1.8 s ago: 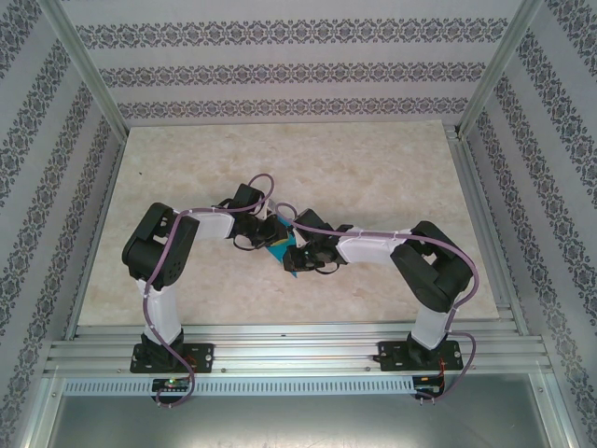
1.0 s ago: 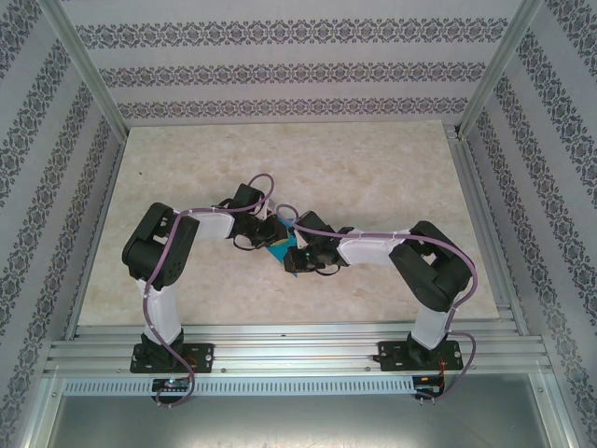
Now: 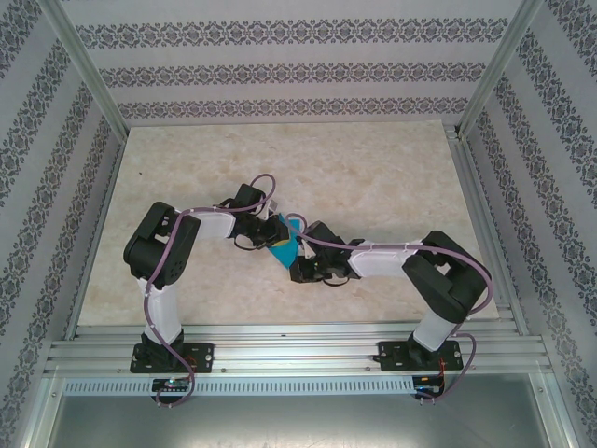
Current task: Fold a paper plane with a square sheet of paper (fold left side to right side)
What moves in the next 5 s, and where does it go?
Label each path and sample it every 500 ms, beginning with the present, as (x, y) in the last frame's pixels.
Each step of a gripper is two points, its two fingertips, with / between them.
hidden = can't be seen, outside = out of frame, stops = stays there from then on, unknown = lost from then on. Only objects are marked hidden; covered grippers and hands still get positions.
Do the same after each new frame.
robot's left gripper: (287, 241)/(289, 240) (287, 241)/(289, 240) (287, 241)/(290, 240) (280, 229)/(283, 227) (275, 242)/(276, 241) (285, 247)/(286, 247) (290, 253)/(290, 253) (290, 249)/(291, 249) (290, 247)/(291, 247) (284, 228)/(285, 227) (278, 211)/(280, 211)

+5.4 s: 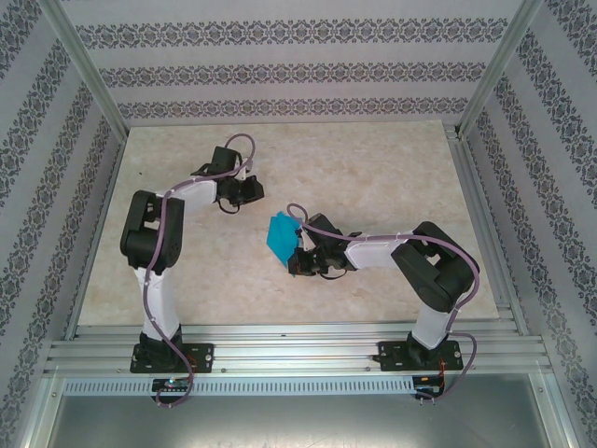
robot's left gripper: (261, 196)/(263, 195) (286, 220)/(287, 220) (287, 226)/(288, 226) (287, 226)/(288, 226) (287, 226)/(288, 226) (287, 226)/(288, 226) (287, 225)/(289, 225) (274, 193)/(283, 191) (254, 232)/(266, 228) (265, 231)/(275, 225) (284, 224)/(293, 218)
robot's right gripper: (290, 273)/(291, 273) (290, 273)/(290, 273) (295, 274)/(295, 274) (282, 247)/(283, 247) (284, 253)/(285, 253) (291, 266)/(292, 266) (309, 279)/(313, 278) (299, 248)/(310, 249) (290, 239)/(296, 240) (298, 239)/(298, 239) (296, 237)/(296, 237)

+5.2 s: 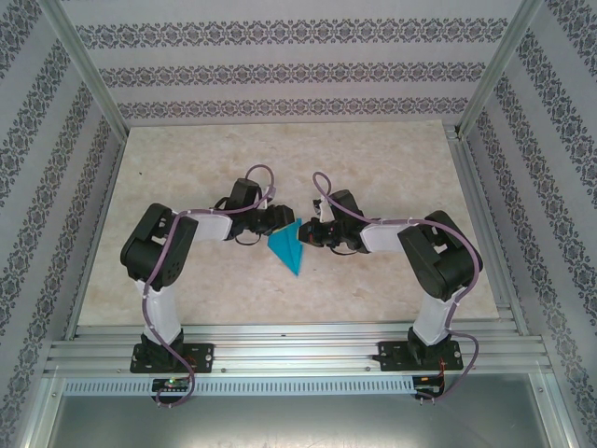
blue paper sheet: (286, 243) (286, 243) (287, 242) (287, 242) (286, 242) (285, 242) (287, 238) (283, 224) (278, 212) (276, 210) (282, 207)
robot's left gripper: (287, 225)/(295, 220) (280, 226)/(291, 221) (282, 233)/(293, 228) (269, 225)/(279, 220) (268, 237)/(275, 233) (268, 237)/(275, 233) (269, 227)/(281, 220) (258, 202)/(269, 192) (266, 189)/(274, 182) (278, 190)/(283, 186) (280, 188)/(282, 187)
robot's right gripper: (296, 237)/(296, 237) (298, 239)/(298, 239) (296, 239)/(299, 240) (286, 226)/(291, 228) (283, 224)/(286, 226) (283, 229)/(287, 230) (286, 221)/(286, 221) (287, 204)/(287, 204) (286, 194)/(286, 194) stops

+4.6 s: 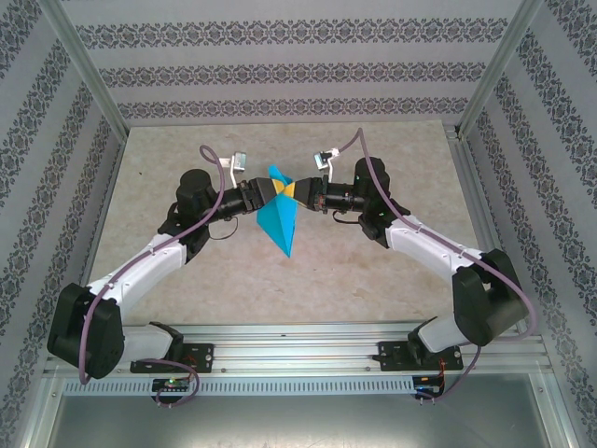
blue paper sheet: (278, 209) (283, 206) (283, 207) (282, 202) (283, 197) (291, 203) (301, 224) (302, 238) (302, 240) (302, 240) (297, 244)
robot's left gripper: (279, 189)/(283, 186) (281, 188)/(282, 187) (280, 186)/(280, 186) (279, 178)/(279, 177) (279, 176)/(280, 176) (258, 179)/(266, 171) (182, 205)/(206, 193) (182, 229)/(206, 215) (260, 235)/(280, 227) (290, 228)/(295, 225) (287, 229)/(287, 229)
robot's right gripper: (283, 193)/(283, 193) (283, 195)/(284, 195) (306, 188)/(311, 193) (289, 233)/(300, 235) (283, 229)/(285, 229) (298, 231)/(298, 231) (322, 239)/(322, 239) (305, 265)/(316, 254) (323, 232)/(358, 223) (342, 225)/(365, 227) (320, 228)/(331, 230)

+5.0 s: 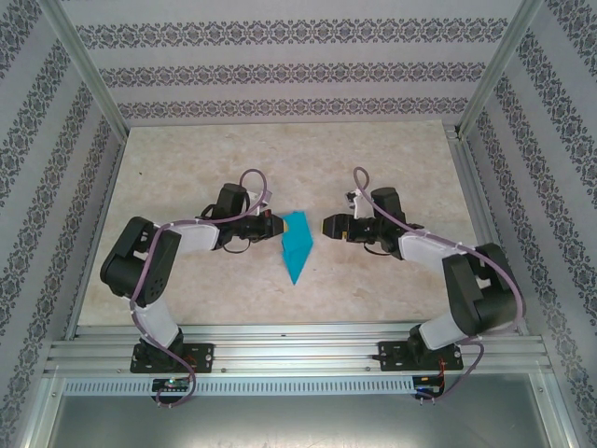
blue paper sheet: (297, 244) (298, 245) (298, 248) (297, 252) (295, 257) (295, 258) (295, 259) (295, 260) (299, 258) (302, 256) (303, 254)
robot's left gripper: (287, 229)/(287, 229) (290, 231)/(290, 231) (286, 234)/(290, 232) (262, 230)/(280, 233) (284, 267)/(303, 277) (293, 267)/(309, 275) (295, 272)/(300, 274) (300, 275)/(300, 275) (304, 268)/(304, 268) (306, 269)/(307, 269) (306, 270)/(309, 269)
robot's right gripper: (319, 228)/(330, 230) (304, 224)/(310, 227) (305, 225)/(305, 225) (306, 230)/(306, 230) (304, 234)/(304, 234) (307, 237)/(307, 237) (306, 237)/(306, 237) (315, 223)/(324, 228) (324, 244)/(332, 248) (311, 251)/(319, 256) (311, 253)/(319, 257)

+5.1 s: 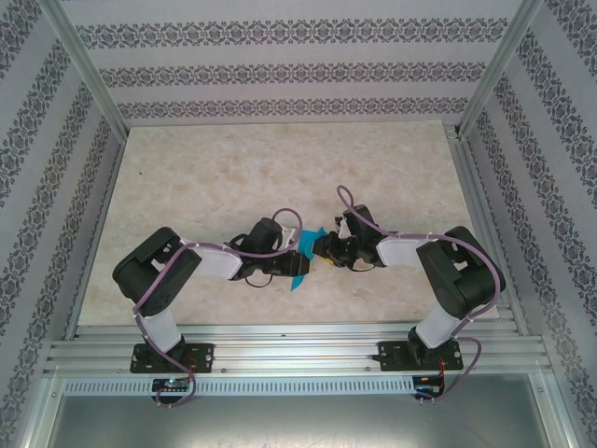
robot's left gripper: (305, 269)/(311, 268) (299, 252)/(309, 251) (286, 245)/(292, 244) (291, 252)/(294, 251) (292, 251)/(294, 251) (291, 251)/(293, 250) (288, 245)/(291, 245) (294, 261)/(296, 260) (293, 270)/(303, 269) (297, 265)/(309, 265) (301, 263)/(313, 264)
robot's right gripper: (311, 252)/(318, 257) (311, 252)/(318, 257) (311, 252)/(318, 257) (309, 251)/(317, 256) (301, 247)/(306, 251) stops

